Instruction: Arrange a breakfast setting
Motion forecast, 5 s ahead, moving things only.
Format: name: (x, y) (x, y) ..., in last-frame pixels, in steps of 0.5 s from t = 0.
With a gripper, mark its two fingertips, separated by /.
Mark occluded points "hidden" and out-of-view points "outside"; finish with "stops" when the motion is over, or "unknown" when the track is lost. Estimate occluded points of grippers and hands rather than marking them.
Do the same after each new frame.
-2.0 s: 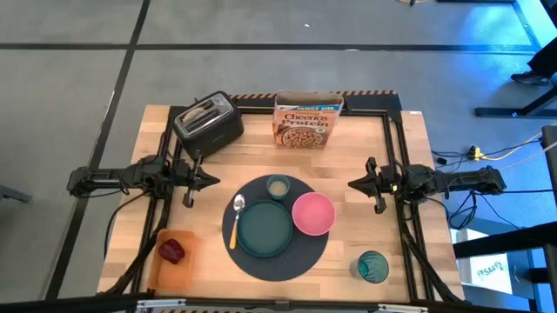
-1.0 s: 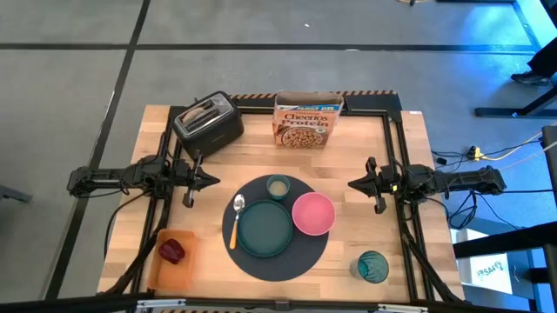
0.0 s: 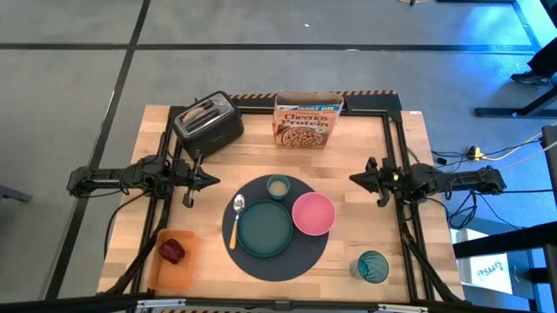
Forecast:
robot's left gripper: (220, 182)/(220, 182) (219, 177)/(219, 177) (204, 159)/(204, 159) (227, 153)/(226, 156) (247, 118)/(250, 126) (262, 112)/(265, 121) (258, 128)/(262, 137) (251, 118)/(257, 127) (268, 115)/(272, 131) (278, 121)/(282, 135) (282, 125)/(283, 134)
robot's right gripper: (350, 178)/(350, 178) (356, 156)/(356, 156) (355, 148)/(355, 148) (353, 140)/(361, 134) (354, 142)/(365, 133) (349, 133)/(359, 122) (343, 122)/(351, 107) (338, 117)/(347, 103) (347, 123)/(356, 110) (350, 123)/(359, 112) (348, 124)/(358, 115)

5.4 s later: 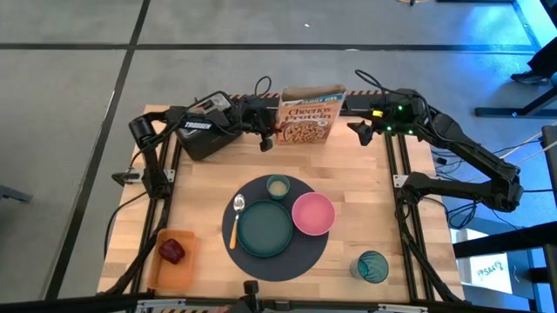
orange Cheerios cereal box: (309, 114) (301, 123) (288, 142) (290, 149) (293, 154) (294, 155) (295, 153) (297, 150) (300, 155) stops
robot's left gripper: (282, 128)/(283, 130) (263, 124)/(263, 126) (253, 126)/(253, 128) (264, 120)/(263, 121) (274, 126)/(272, 127) (279, 129)/(278, 129) (280, 128)/(278, 128) (281, 126)/(280, 126) (284, 133)/(283, 132) stops
robot's right gripper: (348, 124)/(358, 115) (364, 118)/(376, 111) (365, 120)/(376, 117) (361, 129)/(372, 129) (359, 137)/(371, 136) (356, 139)/(368, 138) stops

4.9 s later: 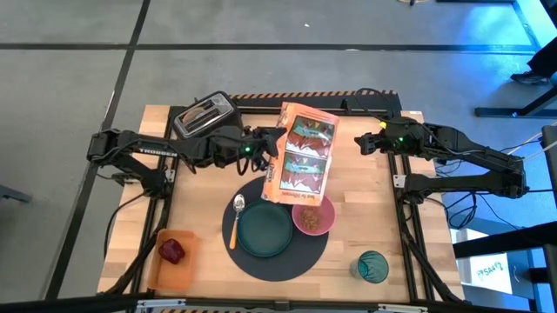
orange Cheerios cereal box: (301, 155) (302, 155) (306, 159) (307, 156) (301, 157) (299, 157) (298, 150) (299, 136) (300, 121) (301, 106) (304, 96)
robot's right gripper: (355, 139)/(367, 137) (355, 139)/(367, 137) (355, 139)/(367, 137) (355, 139)/(367, 137) (355, 139)/(367, 137) (354, 137)/(366, 136) (355, 108)/(362, 104) (360, 108)/(366, 98) (336, 113)/(342, 99) (336, 110)/(343, 97) (337, 110)/(350, 97)

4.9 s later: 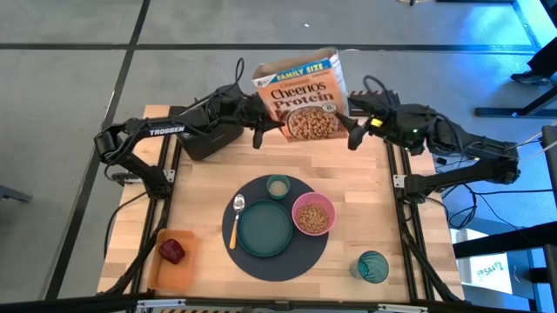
orange Cheerios cereal box: (304, 95) (305, 96) (305, 96) (304, 99) (303, 102) (301, 104) (307, 102) stops
robot's right gripper: (337, 112)/(349, 99) (337, 112)/(351, 99) (339, 106)/(356, 94) (326, 116)/(341, 102) (322, 121)/(337, 107) (320, 124)/(334, 108) (354, 109)/(368, 95) (358, 96)/(359, 95) (346, 103)/(346, 103) stops

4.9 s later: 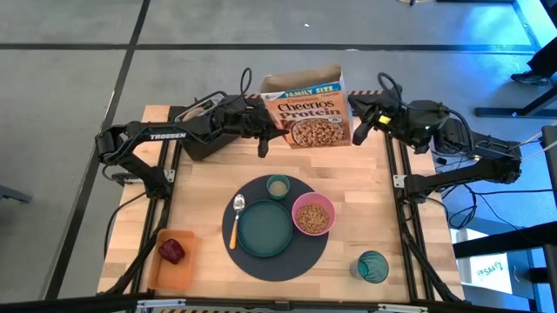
orange Cheerios cereal box: (308, 106) (309, 107) (310, 122) (309, 125) (315, 130) (356, 104) (359, 121) stops
robot's left gripper: (288, 128)/(289, 130) (288, 123)/(289, 126) (285, 133)/(285, 136) (285, 135)/(285, 137) (287, 137)/(287, 143) (274, 112)/(278, 125) (275, 124)/(277, 139) (262, 143)/(264, 158) (257, 148)/(259, 163) (227, 123)/(237, 132) (198, 109)/(207, 115)
robot's right gripper: (348, 100)/(348, 100) (349, 113)/(349, 113) (358, 102)/(362, 95) (336, 127)/(346, 103) (337, 111)/(337, 110) (370, 103)/(370, 103) (370, 122)/(370, 122) (365, 128)/(372, 124) (370, 123)/(381, 117) (386, 106)/(397, 102) (373, 104)/(384, 98)

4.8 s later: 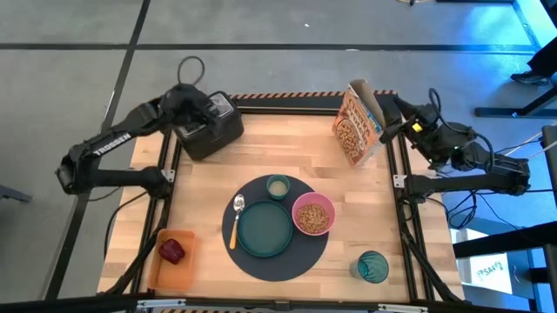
bagel half: hidden (198, 112) (198, 112) (196, 107) (216, 120) (238, 173) (246, 212) (251, 220) (258, 221) stops
robot's left gripper: (211, 111)/(220, 117) (193, 109)/(200, 113) (195, 113)/(199, 116) (193, 104)/(194, 104) (207, 95)/(207, 95) (239, 162)/(239, 163) (249, 207)/(250, 207) (251, 207)/(251, 208) (243, 201)/(245, 205) (192, 224)/(196, 231) (168, 240)/(182, 248)
robot's right gripper: (381, 104)/(392, 99) (362, 108)/(373, 103) (360, 109)/(370, 104) (362, 108)/(372, 103) (362, 109)/(372, 103) (362, 109)/(372, 103) (364, 109)/(373, 103) (363, 110)/(372, 104) (362, 111)/(372, 105) (362, 116)/(371, 110) (360, 116)/(370, 110)

